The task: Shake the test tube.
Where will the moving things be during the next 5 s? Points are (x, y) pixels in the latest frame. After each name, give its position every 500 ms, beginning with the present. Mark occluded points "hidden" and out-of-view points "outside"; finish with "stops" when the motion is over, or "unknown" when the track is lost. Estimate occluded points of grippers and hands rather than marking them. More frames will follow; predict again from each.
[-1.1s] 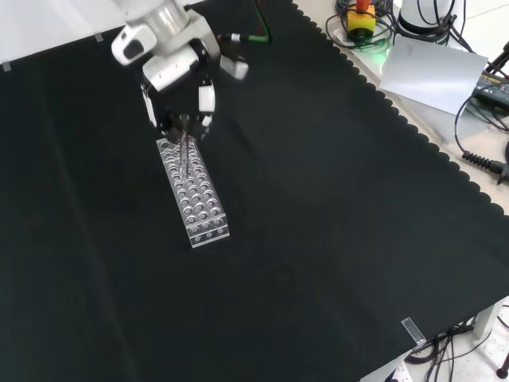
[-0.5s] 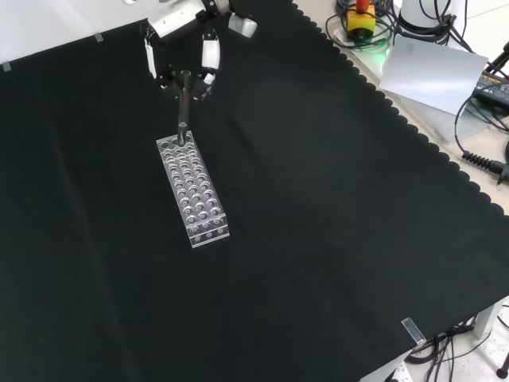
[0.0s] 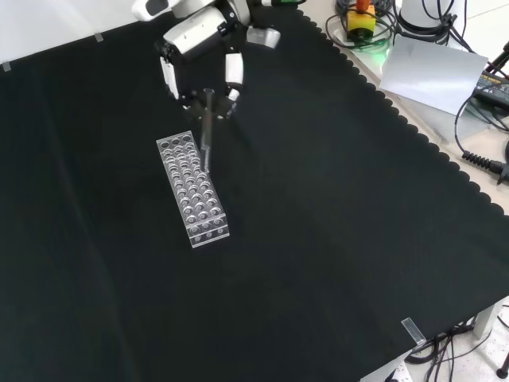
clear glass test tube: (207, 130) (204, 115) (181, 59) (168, 24) (175, 39) (187, 69) (194, 85) (189, 75) (173, 39) (174, 46) (190, 85)
robot's hand: (217, 111) (215, 97) (186, 40) outside (182, 21) (202, 62) (220, 91) (197, 59) (177, 15) (179, 28) (198, 75)

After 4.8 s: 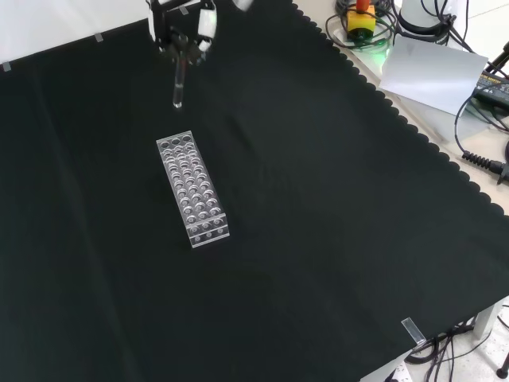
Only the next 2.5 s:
clear glass test tube: (181, 71) (203, 107) (200, 105) (180, 71) (175, 66) (173, 64)
robot's hand: (188, 55) (215, 97) (213, 93) (186, 54) (173, 31) (184, 62)

